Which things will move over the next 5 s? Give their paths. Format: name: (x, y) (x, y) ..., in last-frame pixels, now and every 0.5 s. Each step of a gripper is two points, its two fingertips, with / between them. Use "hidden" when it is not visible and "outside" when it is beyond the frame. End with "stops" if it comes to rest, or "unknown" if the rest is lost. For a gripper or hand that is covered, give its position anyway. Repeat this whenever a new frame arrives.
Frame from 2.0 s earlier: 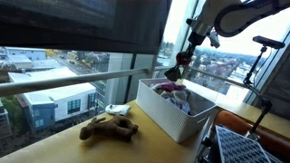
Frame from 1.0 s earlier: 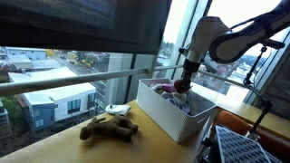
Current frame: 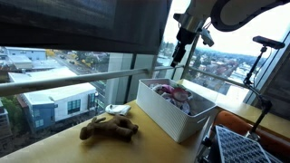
brown plush moose: (110, 128) (110, 128) (110, 128) (110, 128) (110, 128) (108, 131) (107, 133) (114, 127) (133, 99) (158, 70) (183, 66)
gripper: (174, 58)/(172, 66) (165, 58)/(164, 67) (146, 69)/(145, 79) (135, 90)/(134, 102) (125, 104)/(124, 117) (121, 120)/(119, 135) (119, 127)/(117, 137) (127, 125)/(127, 127) (143, 99)/(143, 100) (166, 63)/(166, 64) (193, 68)/(193, 68)

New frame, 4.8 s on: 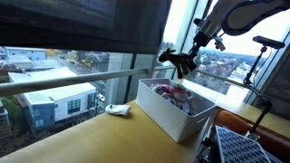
brown plush moose: (178, 61) (190, 74) (188, 84) (186, 93) (186, 96) (200, 109) stops
gripper: (185, 63)/(184, 63) (198, 75)/(198, 76) (193, 84)/(193, 84) (194, 91)/(194, 94) (193, 83)/(195, 91) (186, 68)/(188, 77) (174, 75)/(179, 87) (155, 87)/(161, 101) (133, 88)/(136, 102) (123, 88)/(124, 100) (122, 95)/(122, 106)

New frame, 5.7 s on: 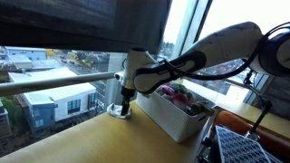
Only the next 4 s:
red plush radish with green leaves: (179, 96) (179, 96) (179, 96) (179, 96) (179, 97) (180, 103) stops
white sock: (119, 111) (128, 110) (135, 96) (156, 70) (176, 79) (179, 95) (180, 96) (180, 94) (181, 92)
gripper: (124, 106)/(123, 115) (131, 111)/(130, 114) (138, 98)/(138, 99) (156, 68)/(156, 68) (180, 79)/(180, 79) (179, 103)/(179, 104) (183, 95)/(181, 99) (187, 71)/(184, 76) (187, 68)/(183, 72)

